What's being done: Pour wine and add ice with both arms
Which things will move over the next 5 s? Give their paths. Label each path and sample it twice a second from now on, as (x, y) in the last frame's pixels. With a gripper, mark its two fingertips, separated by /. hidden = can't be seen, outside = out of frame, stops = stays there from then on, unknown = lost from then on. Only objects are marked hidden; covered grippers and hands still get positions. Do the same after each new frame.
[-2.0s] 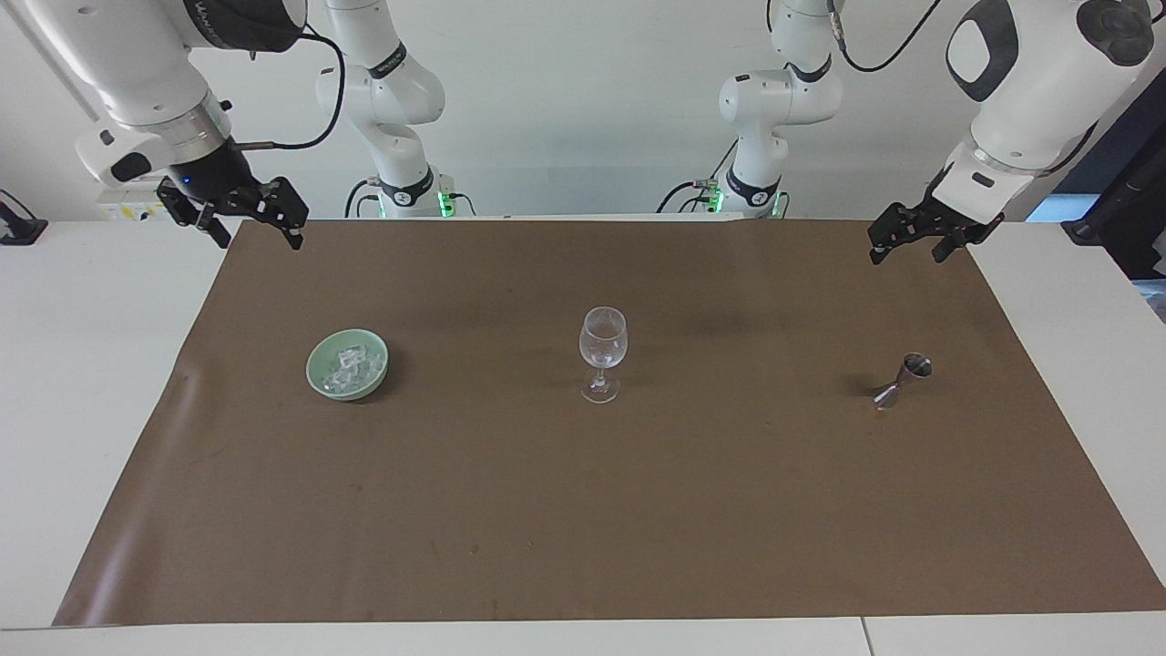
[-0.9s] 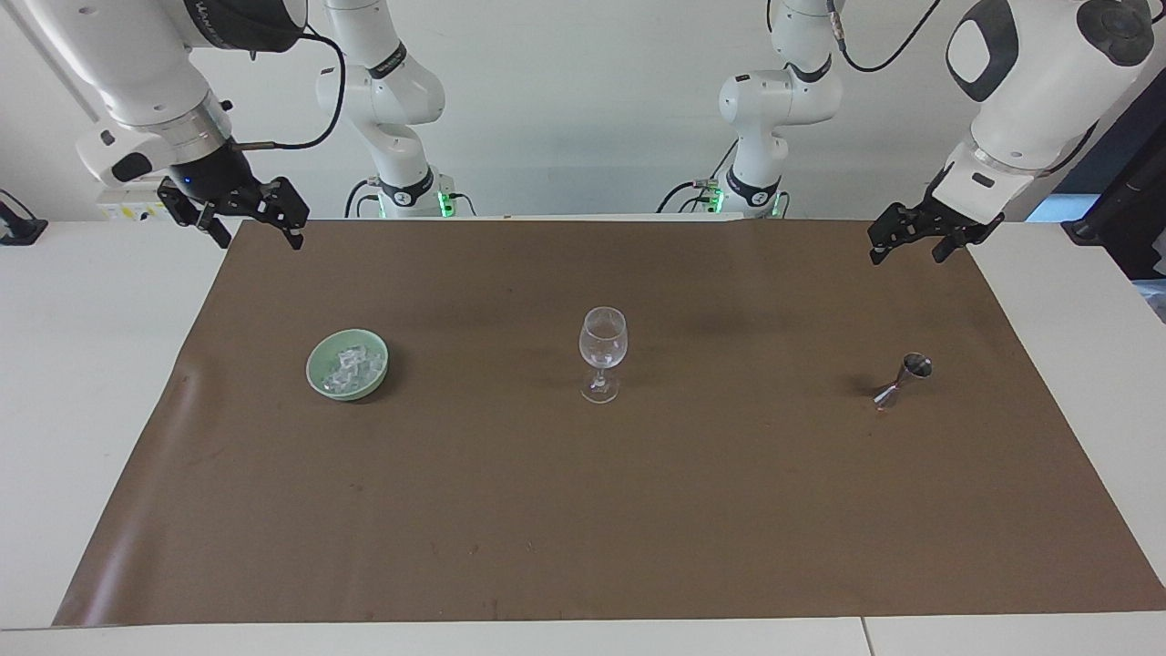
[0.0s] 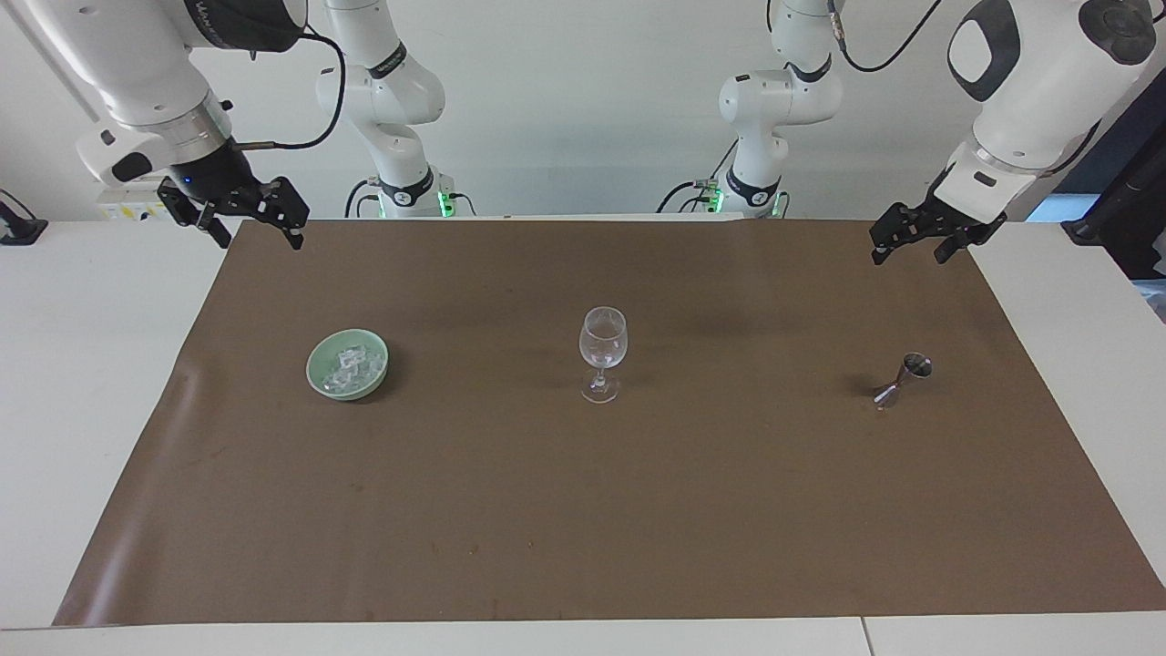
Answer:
robot's left gripper: (880, 259)/(938, 257) (912, 304)/(971, 300) (947, 382)/(998, 369) (960, 392)/(977, 357) (977, 414)/(957, 364) (991, 413)/(962, 364) (998, 423)/(958, 379) (968, 403)/(927, 364) (945, 396)/(898, 365) (928, 395)/(879, 369) (922, 395)/(876, 373)

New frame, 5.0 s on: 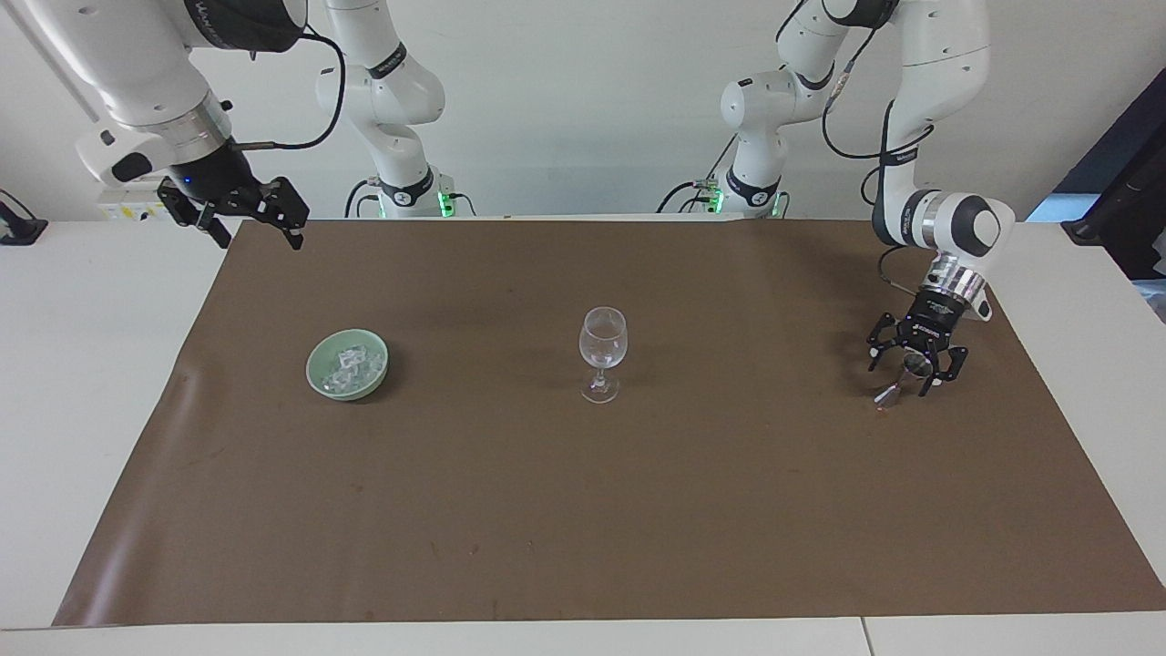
metal jigger: (902, 381) (904, 379) (905, 372) (848, 355) (770, 345) (723, 334) (682, 326) (664, 326) (660, 329) stops
robot's left gripper: (923, 395)/(875, 372) (908, 393)/(896, 387) (917, 387)/(905, 381) (849, 371)/(837, 364) (768, 361)/(757, 353) (719, 348)/(709, 340) (678, 338)/(672, 330) (665, 337)/(662, 329) (660, 343)/(657, 336) stops

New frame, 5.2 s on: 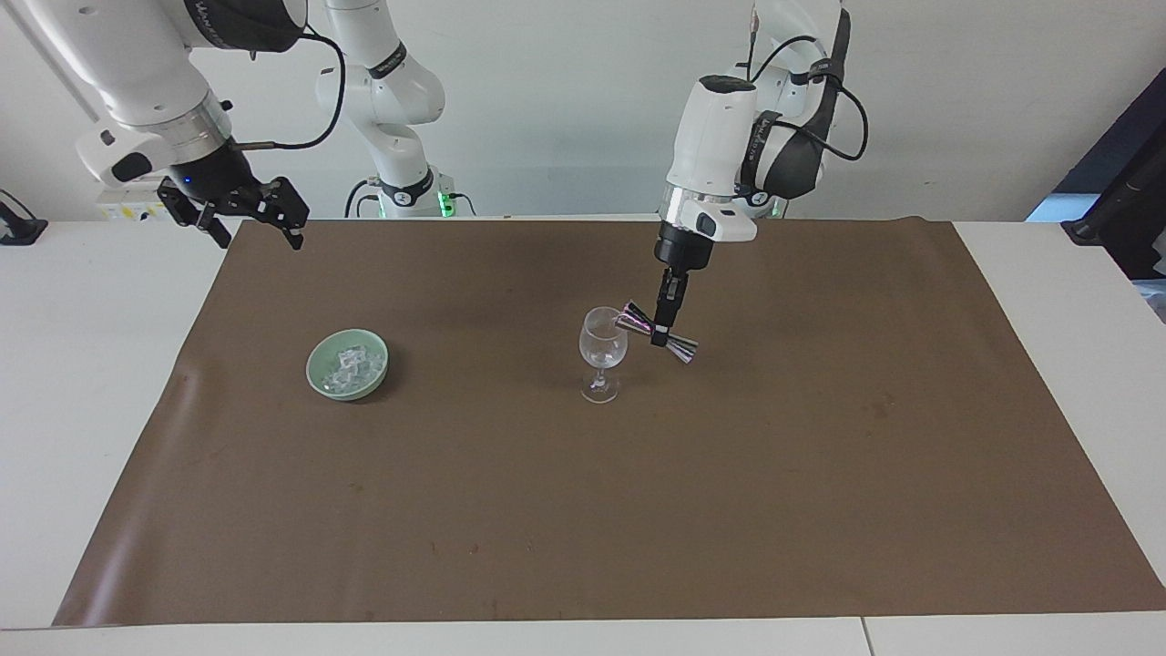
metal jigger: (656, 333) (649, 331) (645, 330) (645, 327) (650, 325) (663, 332) (718, 357) (805, 377) (877, 382) (911, 391) (900, 388)
robot's left gripper: (658, 344)/(659, 339) (653, 341)/(655, 336) (647, 342)/(652, 338) (646, 337)/(652, 333) (655, 335)/(658, 330) (662, 339)/(660, 333) (727, 376)/(719, 367) (827, 393)/(816, 384) (886, 395)/(874, 388) (917, 405)/(905, 399) (903, 399)/(891, 394)

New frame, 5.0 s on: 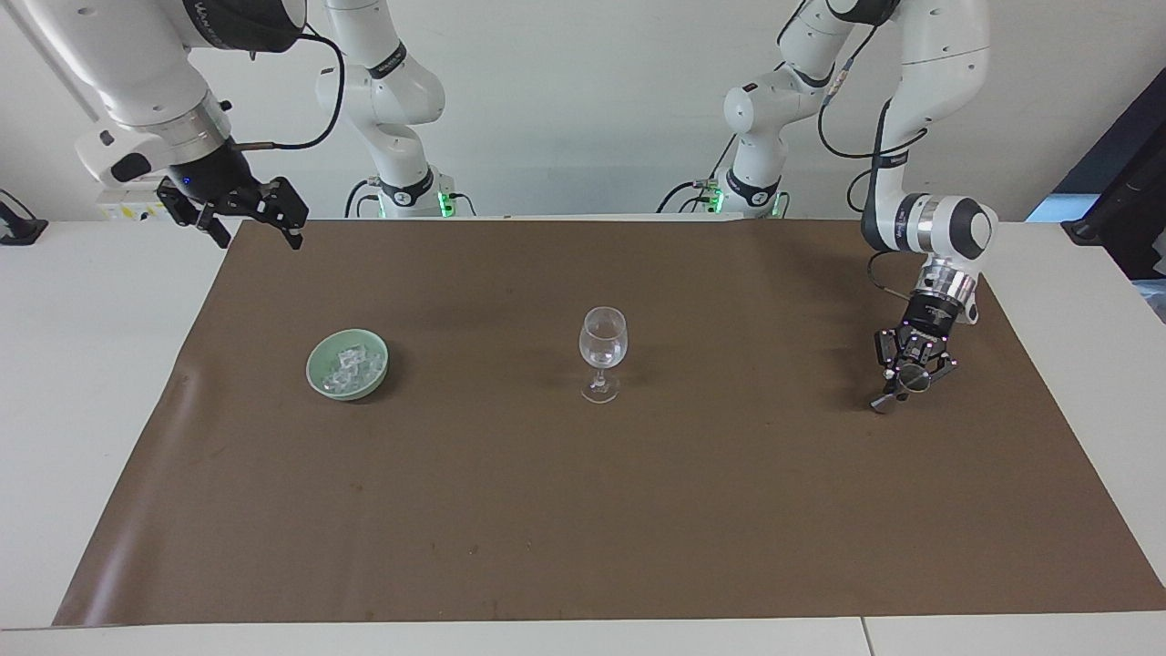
clear ice cube: (350, 359) (350, 359) (350, 359) (350, 359) (350, 359) (350, 359) (350, 359) (346, 361) (344, 361) (346, 352) (404, 317)
robot's left gripper: (904, 400)/(892, 394) (909, 395)/(897, 391) (923, 396)/(887, 381) (940, 388)/(887, 367) (941, 366)/(892, 341) (977, 348)/(937, 317) (999, 351)/(983, 316) (923, 352)/(939, 321) (866, 318)/(911, 303) (875, 275)/(931, 271) (874, 247)/(932, 245)
robot's right gripper: (228, 242)/(295, 244) (240, 263)/(307, 261) (281, 321)/(344, 312) (314, 364)/(365, 352) (328, 373)/(367, 360) (330, 374)/(366, 361) (331, 373)/(361, 363) (338, 371)/(357, 365) (342, 370)/(356, 366) (343, 362)/(357, 357) (398, 329)/(415, 325)

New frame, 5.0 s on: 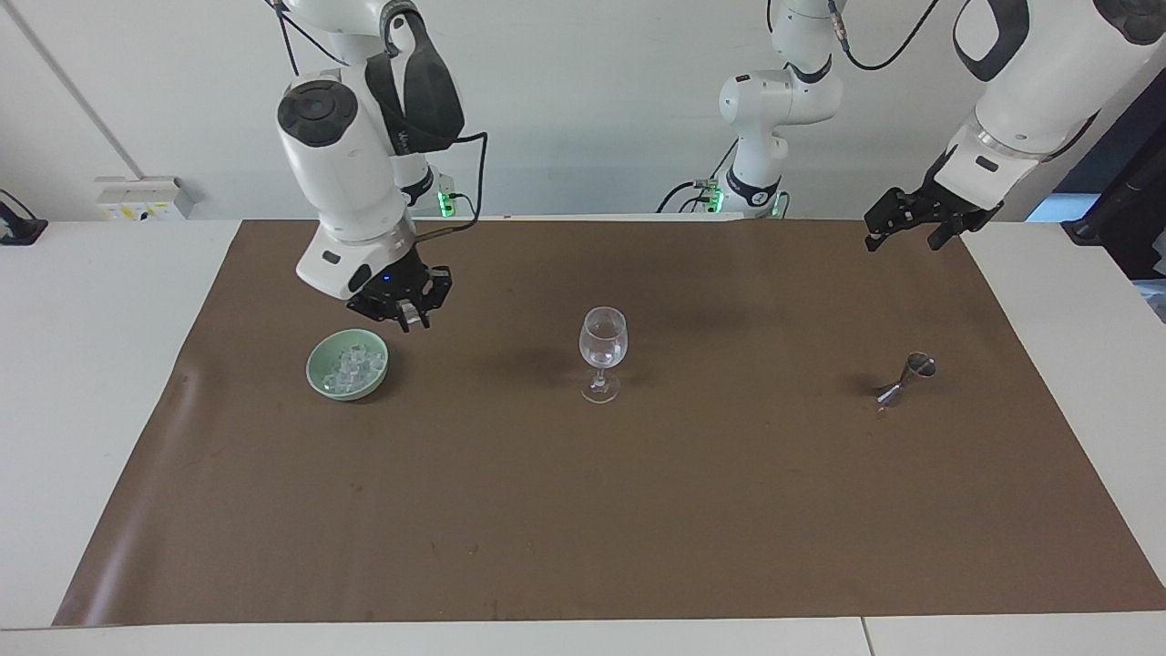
clear ice cube: (410, 313) (520, 289) (573, 297) (607, 311) (606, 319) (603, 349) stops
robot's right gripper: (407, 327)/(424, 324) (517, 305)/(533, 303) (593, 307)/(609, 306) (598, 325)/(614, 324) (600, 329)/(615, 327) (593, 329)/(621, 327) (531, 328)/(577, 328) (367, 277)/(438, 277) (288, 243)/(361, 247) (253, 225)/(324, 229) (249, 235)/(319, 239)

